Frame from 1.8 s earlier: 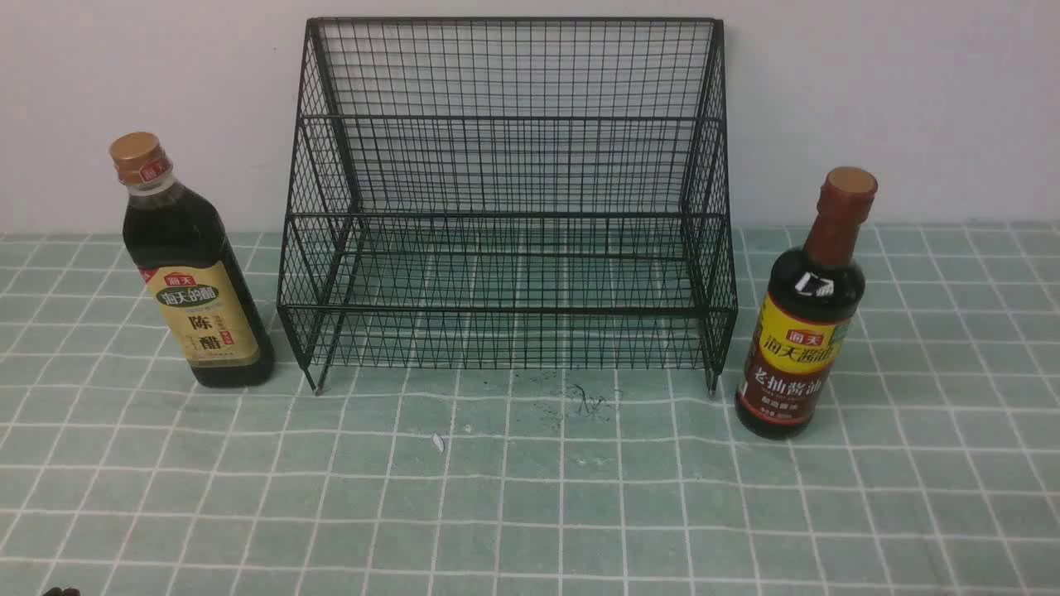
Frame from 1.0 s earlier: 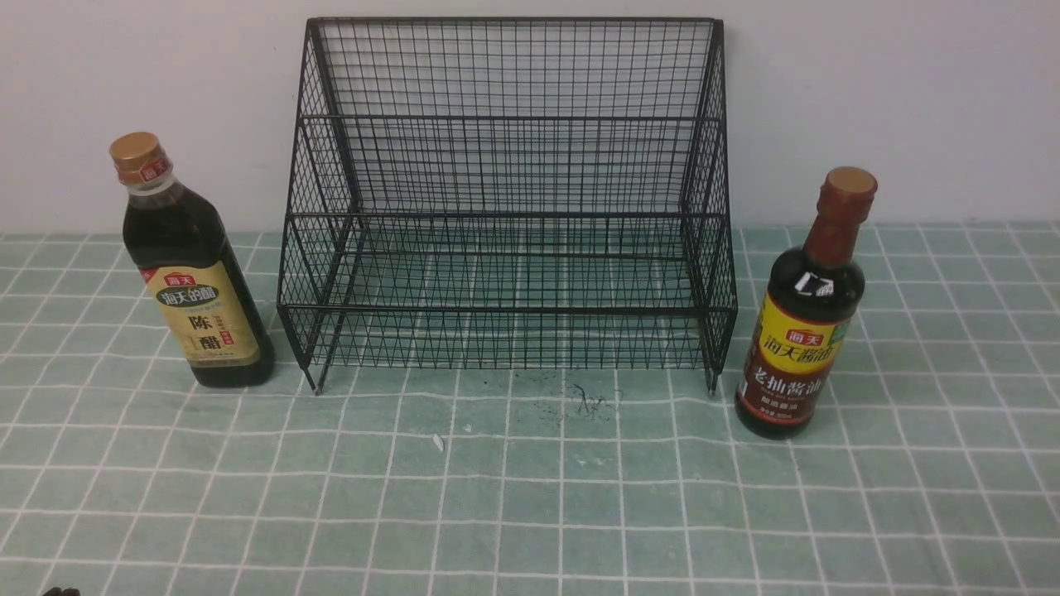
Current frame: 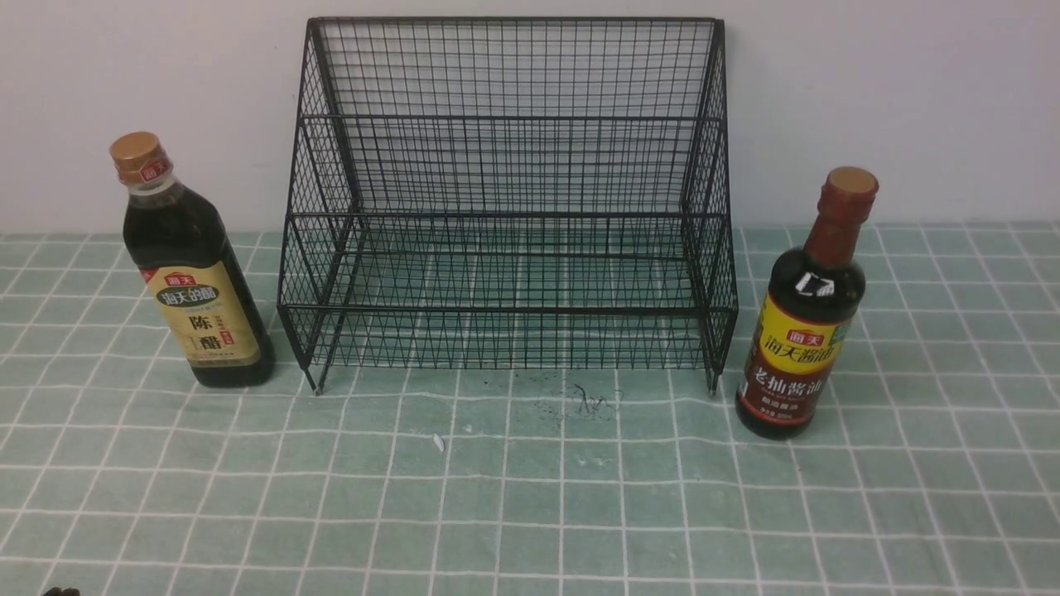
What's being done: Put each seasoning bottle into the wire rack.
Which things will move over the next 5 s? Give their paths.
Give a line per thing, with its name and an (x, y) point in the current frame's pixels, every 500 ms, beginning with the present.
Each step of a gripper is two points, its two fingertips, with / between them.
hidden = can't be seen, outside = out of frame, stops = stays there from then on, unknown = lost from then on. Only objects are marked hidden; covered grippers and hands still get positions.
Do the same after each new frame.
dark soy sauce bottle with red neck: (805, 313) (805, 313) (805, 313) (804, 300) (801, 234) (798, 169) (763, 163) (709, 199) (678, 234) (687, 229) (687, 227)
robot's right gripper: outside outside (944, 160)/(997, 157) (794, 233)/(867, 230) (807, 261)/(842, 256) (894, 102)/(935, 97) (764, 30)/(797, 31) (711, 115)/(741, 111) (644, 169)/(675, 154) (662, 122)/(718, 100) outside

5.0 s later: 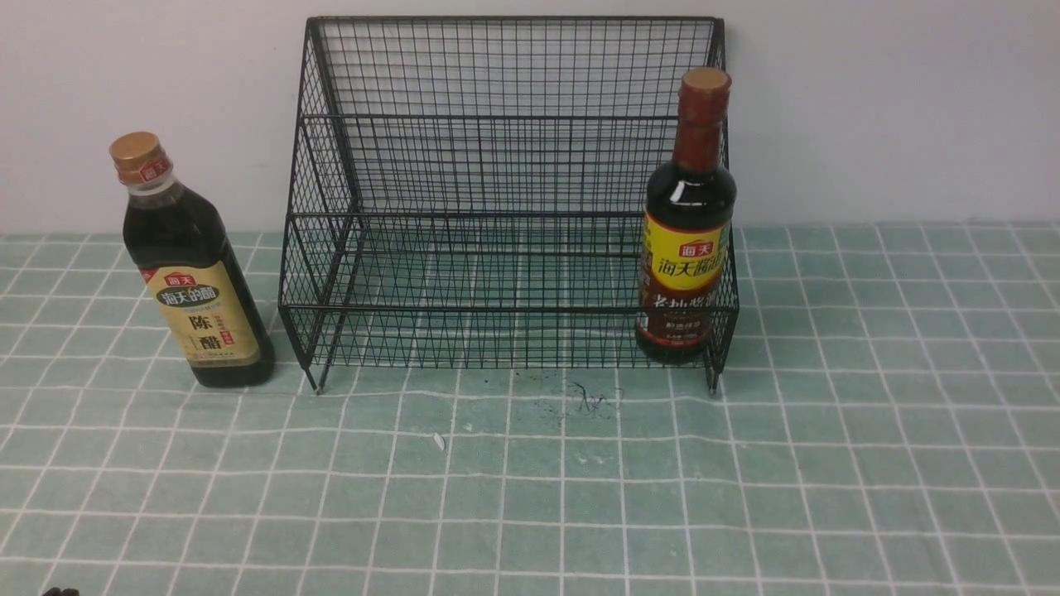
robot's left gripper: outside outside outside outside outside outside outside (57, 593)/(57, 593) outside outside (64, 93)/(157, 81)

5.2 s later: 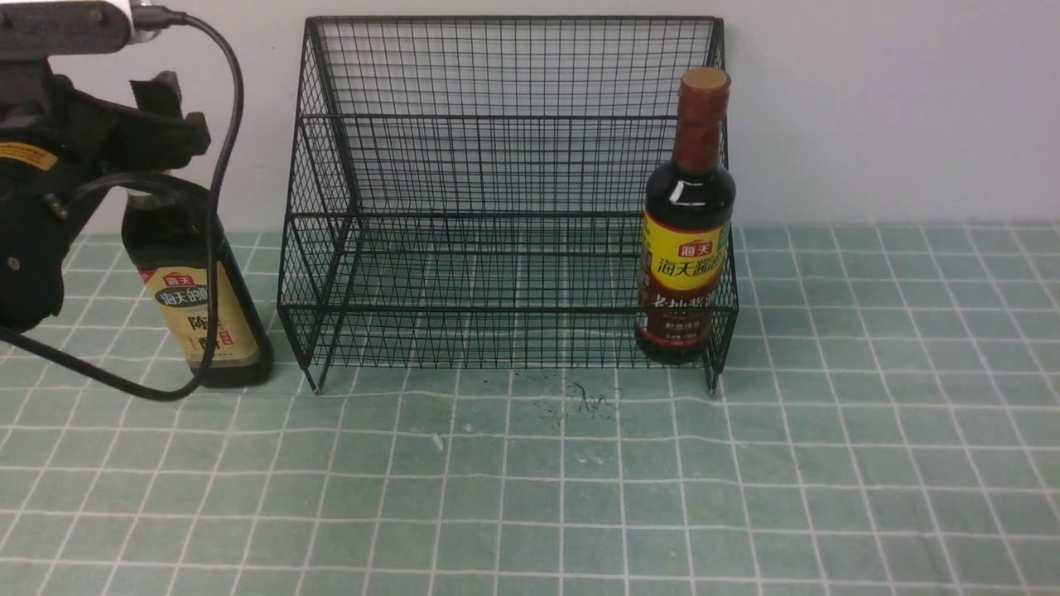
vinegar bottle with beige label: (190, 272) (190, 272) (190, 272) (190, 272) (194, 269) (201, 138) (245, 99) (313, 141) (354, 167) stops
robot's left gripper: (81, 88)/(171, 84) (71, 112)/(156, 99) (72, 87)/(158, 76) (116, 153)/(194, 137) (141, 160)/(183, 152) outside outside outside (347, 50)/(384, 53) (326, 17)/(391, 23) outside

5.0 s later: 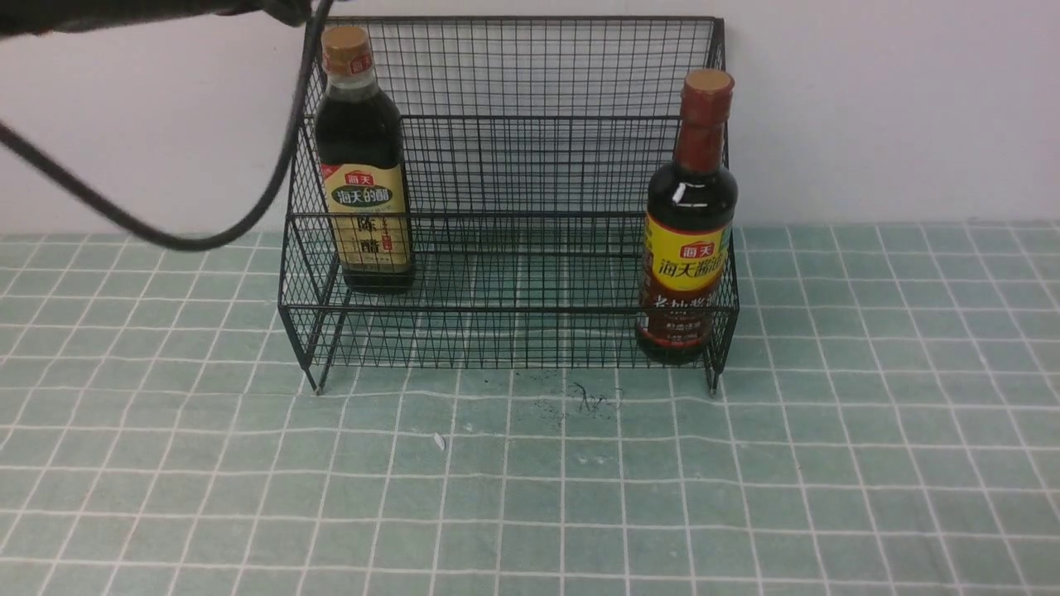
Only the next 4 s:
robot's left gripper: outside (192, 86)/(192, 86) (15, 325)/(15, 325) outside outside outside stops

